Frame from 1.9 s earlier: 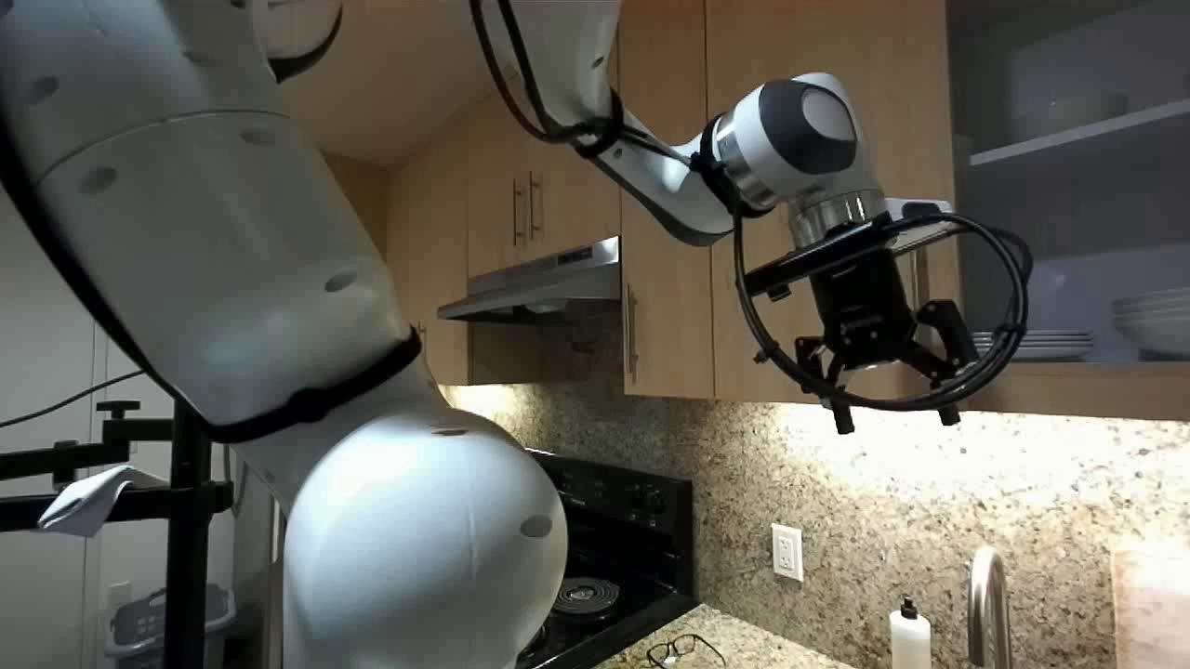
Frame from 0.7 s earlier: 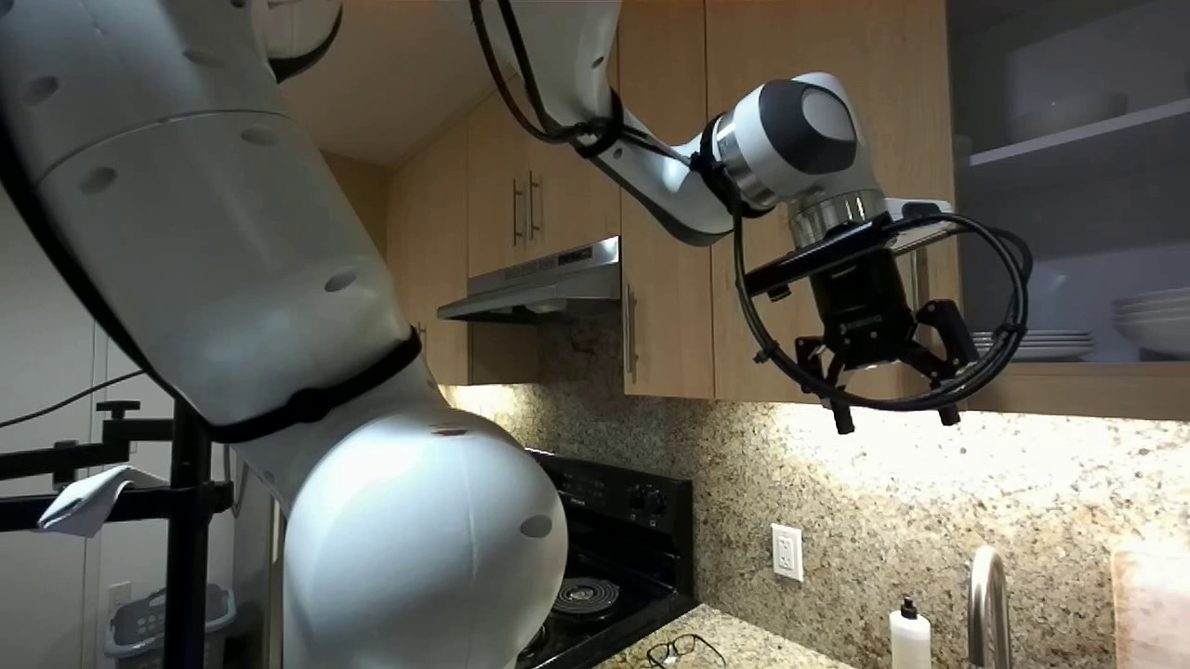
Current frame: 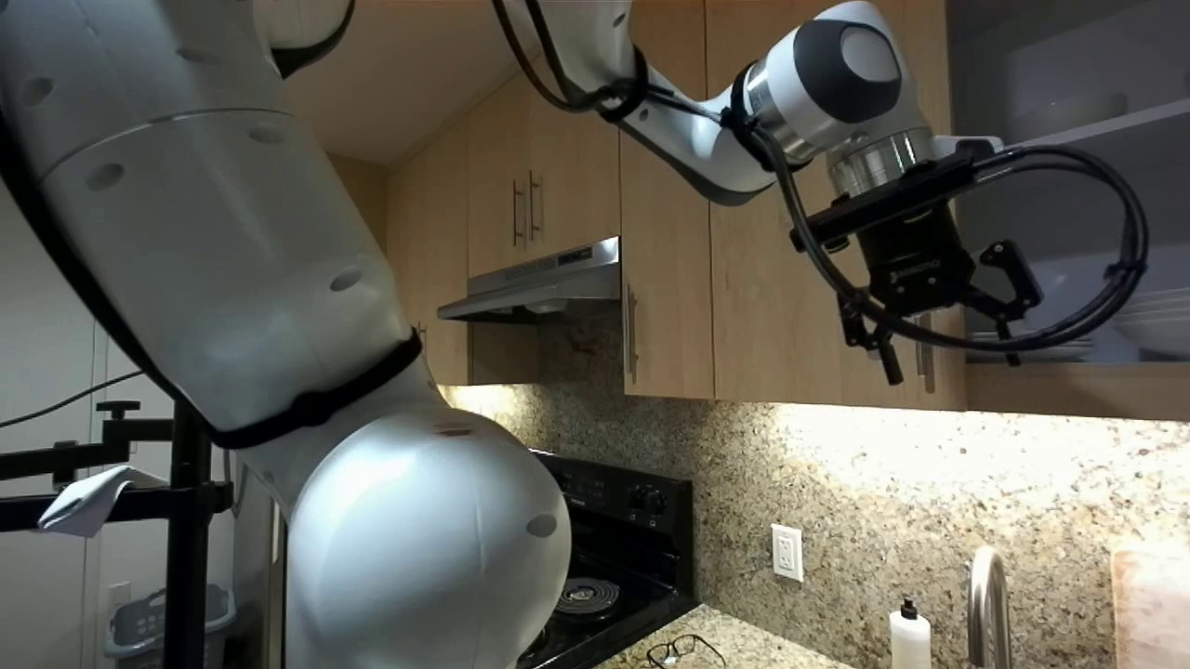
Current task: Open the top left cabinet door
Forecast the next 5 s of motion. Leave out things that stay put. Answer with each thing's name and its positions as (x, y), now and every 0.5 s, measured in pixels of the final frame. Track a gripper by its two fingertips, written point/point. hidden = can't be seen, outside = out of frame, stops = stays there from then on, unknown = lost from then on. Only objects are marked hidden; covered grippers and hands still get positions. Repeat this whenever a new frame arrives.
gripper: (1013, 365)/(903, 383) (1003, 295)/(906, 318) (950, 277)/(875, 291) (938, 279)/(873, 286) (930, 285)/(871, 288) (926, 286)/(868, 288) (929, 286)/(872, 287) (928, 291)/(871, 291) (926, 293)/(869, 293) (920, 305)/(862, 302) (916, 316)/(857, 310)

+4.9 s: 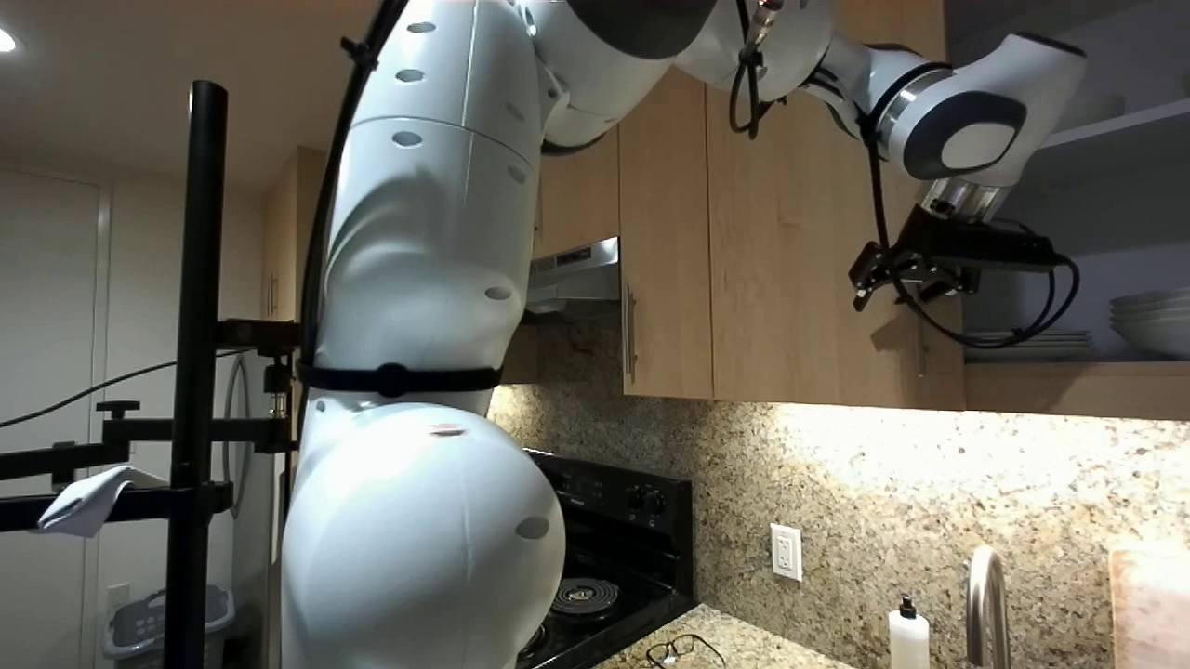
gripper: (917, 315)/(858, 309) (911, 314)/(849, 305) (907, 314)/(844, 305) (900, 313)/(837, 303) (891, 311)/(825, 304) (881, 347)/(813, 336) (860, 358)/(793, 345) (899, 312)/(827, 311) (923, 266)/(849, 274) (923, 262)/(854, 264) (935, 288)/(869, 288)

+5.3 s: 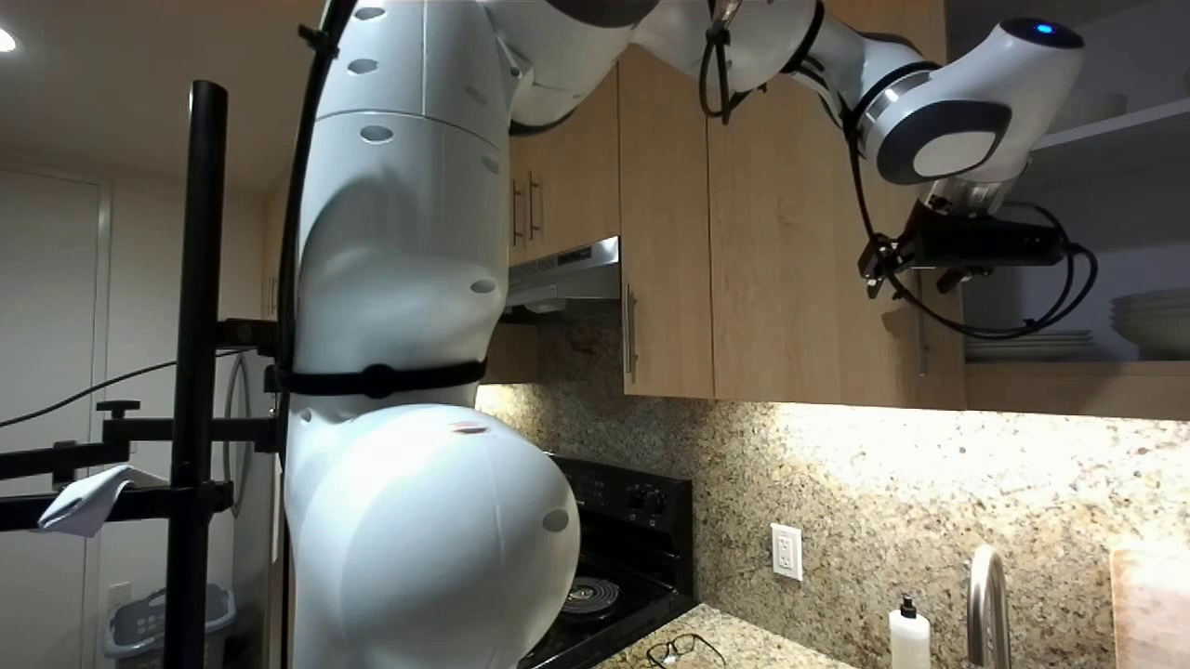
wooden cabinet door: (833, 201) (833, 201) (832, 201) (831, 202) (829, 203) (827, 203) (826, 204) (820, 204) (814, 206) (807, 206) (803, 206)
gripper: (935, 296)/(871, 295) (918, 302)/(856, 299) (910, 308)/(846, 303) (906, 306)/(842, 302) (901, 308)/(836, 306) (898, 311)/(833, 313) (889, 316)/(825, 321) (878, 317)/(814, 322) (865, 315)/(799, 318) (850, 313)/(784, 315) (845, 313)/(777, 316)

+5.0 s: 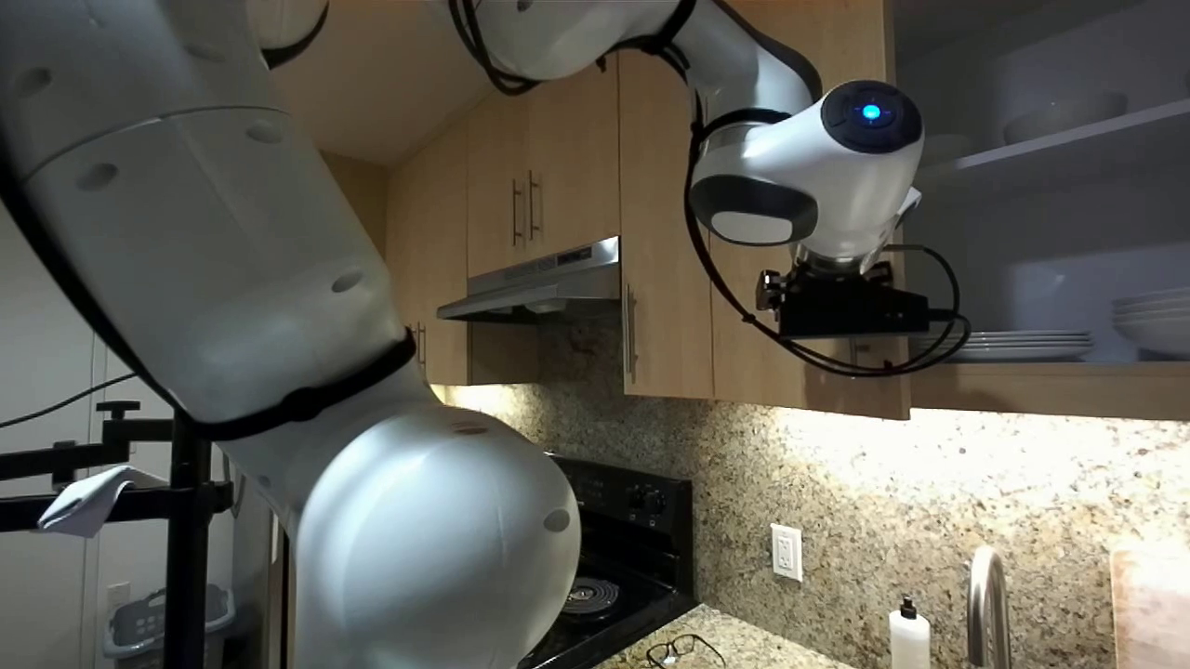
wooden cabinet door: (803, 206) (803, 206) (803, 206) (803, 206) (801, 206) (799, 207) (796, 208) (792, 208) (781, 208) (774, 208) (764, 208)
gripper: (845, 313)/(777, 316) (844, 313)/(776, 312) (847, 308)/(778, 307) (847, 303)/(778, 301) (844, 303)/(775, 300) (836, 303)/(769, 303) (833, 304)/(767, 303) (817, 303)/(750, 304) (798, 302)/(731, 304) (789, 303)/(724, 305) (774, 302)/(711, 301)

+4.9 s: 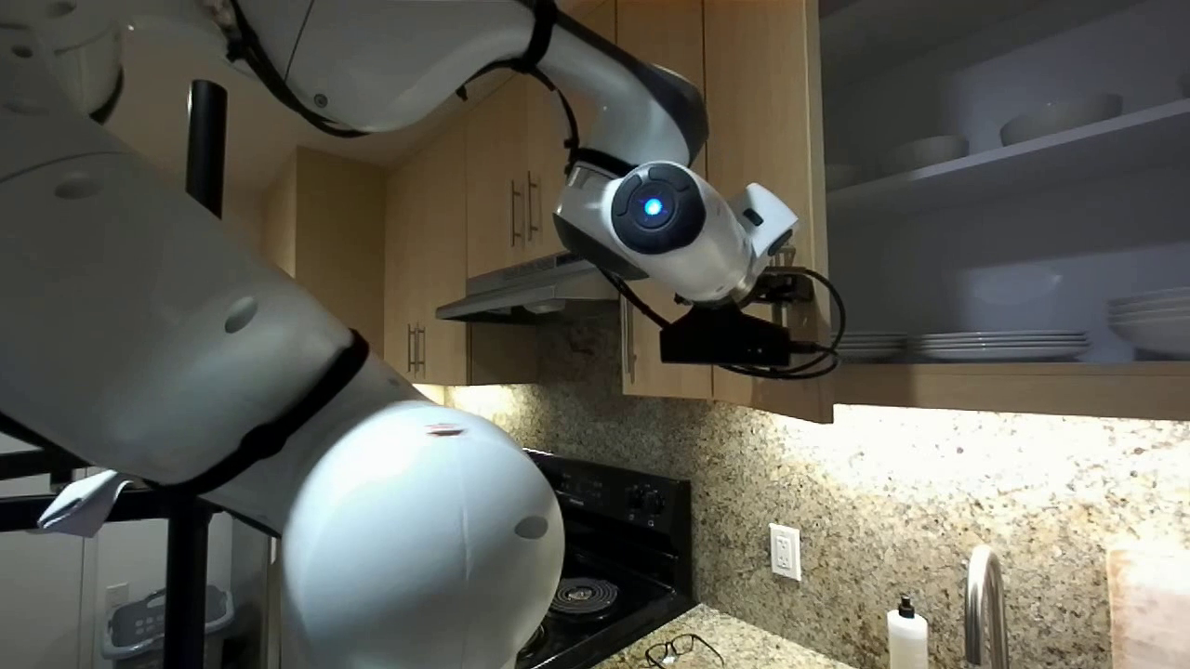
wooden cabinet door: (768, 208) (753, 208) (740, 208) stops
gripper: (780, 302)/(716, 303) (756, 301)/(695, 300) (734, 300)/(676, 300) (722, 296)/(664, 294) (700, 282)/(642, 278) (690, 251)/(629, 253) (762, 207)/(701, 227) (886, 137)/(813, 179) (916, 128)/(831, 168) (905, 166)/(826, 199) (889, 178)/(814, 210)

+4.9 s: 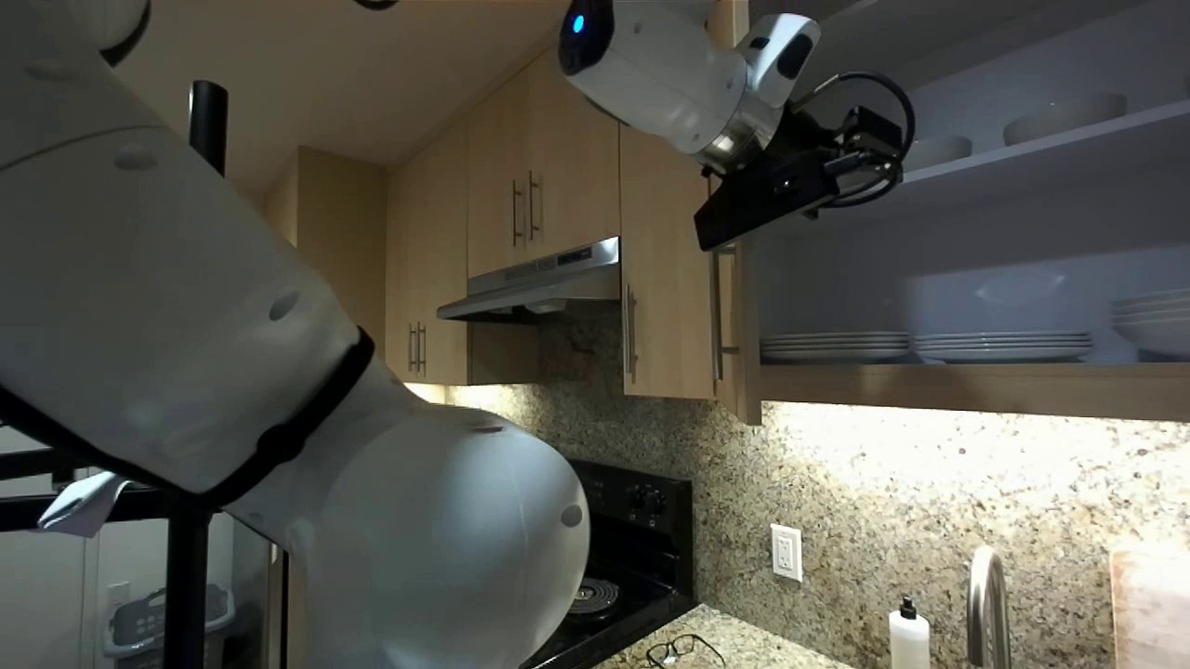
wooden cabinet door: (733, 208) (721, 207) (709, 207) (692, 206) (669, 204) (655, 204) (647, 203) (650, 204) (662, 204) stops
gripper: (892, 177)/(817, 209) (877, 188)/(805, 219) (857, 198)/(788, 229) (802, 212)/(742, 244) (748, 225)/(695, 258) (706, 231)/(659, 265) (684, 238)/(640, 273) (703, 229)/(658, 264) (786, 217)/(730, 254) (852, 250)/(783, 286) (893, 394)/(811, 415)

